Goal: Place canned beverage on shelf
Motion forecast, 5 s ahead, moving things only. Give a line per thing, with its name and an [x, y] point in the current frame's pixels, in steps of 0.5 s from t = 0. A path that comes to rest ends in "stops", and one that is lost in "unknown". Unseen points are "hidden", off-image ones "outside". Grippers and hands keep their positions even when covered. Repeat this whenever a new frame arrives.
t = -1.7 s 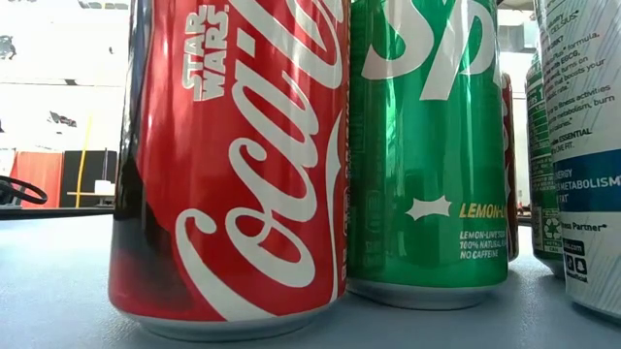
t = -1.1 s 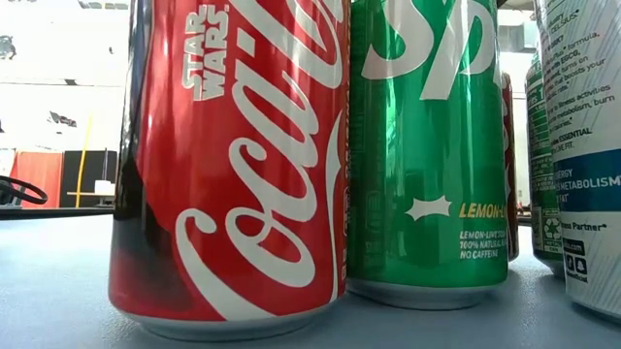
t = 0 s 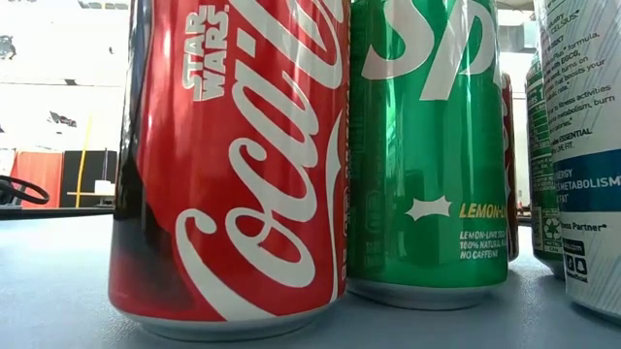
white and blue Celsius can: [588, 147] [588, 147] [588, 147] [588, 147] [588, 147] [588, 147] [588, 147] [588, 147] [587, 146] [579, 84] [572, 22]

